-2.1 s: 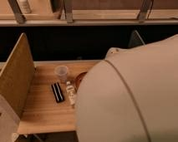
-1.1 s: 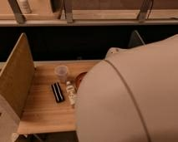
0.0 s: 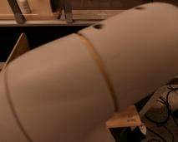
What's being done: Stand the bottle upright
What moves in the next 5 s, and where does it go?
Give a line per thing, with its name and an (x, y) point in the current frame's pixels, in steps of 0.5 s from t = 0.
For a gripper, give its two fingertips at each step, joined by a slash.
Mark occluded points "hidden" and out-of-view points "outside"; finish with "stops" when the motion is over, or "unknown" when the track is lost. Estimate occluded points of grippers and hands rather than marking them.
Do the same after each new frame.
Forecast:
robot's right gripper: (97, 68)/(83, 81) (96, 69)/(82, 81) (91, 75)/(76, 86) (79, 87)/(65, 100) (79, 88)/(65, 100) (76, 84)/(62, 96) (74, 83)/(61, 94) (74, 83)/(61, 94) (71, 82)/(59, 93) (70, 85)/(58, 95) (73, 86)/(61, 95)

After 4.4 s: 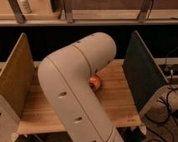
white labelled plastic bottle: hidden hidden hidden hidden hidden hidden hidden hidden hidden (72, 80) (72, 74)
copper bowl: (88, 82) (90, 82) (93, 82) (93, 82) (92, 82) (92, 82) (92, 82) hidden hidden (92, 82) (92, 82)
robot's right gripper: (70, 84)/(58, 94) (73, 86)/(60, 96) (75, 85)/(62, 94) (74, 85)/(62, 93) (71, 88)/(66, 91) (69, 88)/(67, 90) (68, 86)/(66, 87) (67, 81)/(64, 83) (65, 78)/(63, 80) (62, 68)/(60, 71) (67, 56)/(65, 59)

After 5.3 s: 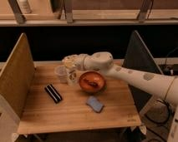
white labelled plastic bottle: (72, 75) (72, 77) (73, 78) (73, 80) (75, 80) (75, 80) (72, 77) (68, 79) (66, 81) stops
robot's right gripper: (64, 62)/(62, 64) (62, 70)/(60, 73) (66, 68)/(64, 70) (66, 68)/(64, 70) (65, 69)/(64, 71) (69, 68)/(67, 70) (65, 66)/(64, 68) (61, 68)/(60, 71) (62, 70)/(60, 73) (64, 67)/(59, 78) (63, 67)/(58, 78)

